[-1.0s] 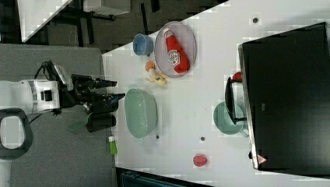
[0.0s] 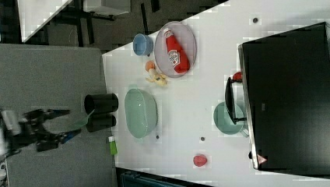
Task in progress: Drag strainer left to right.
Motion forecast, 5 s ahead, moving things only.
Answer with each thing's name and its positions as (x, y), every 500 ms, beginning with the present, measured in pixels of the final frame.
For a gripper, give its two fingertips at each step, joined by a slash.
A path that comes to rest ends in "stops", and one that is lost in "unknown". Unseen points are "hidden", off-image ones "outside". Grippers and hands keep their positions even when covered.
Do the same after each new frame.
green oval strainer: (141, 113) (141, 113) (141, 113) (141, 112) (141, 112) (142, 112) (151, 112) (160, 110) (170, 109) (181, 108) (191, 108)
black robot gripper: (70, 112)/(81, 131) (96, 113)/(103, 131) (121, 113)/(124, 131) (129, 109)/(132, 128) (137, 104)/(140, 125) (145, 100)/(148, 121) (154, 100)/(156, 122) (165, 98)/(167, 121) (177, 95)/(179, 120) (190, 94)/(191, 120) (205, 95)/(205, 122)

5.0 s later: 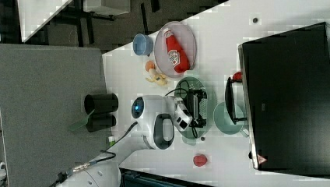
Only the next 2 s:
black robot gripper: (206, 95)/(206, 122) (199, 92)/(203, 116) (174, 88)/(182, 111) (127, 93)/(137, 119) (94, 97)/(106, 123)

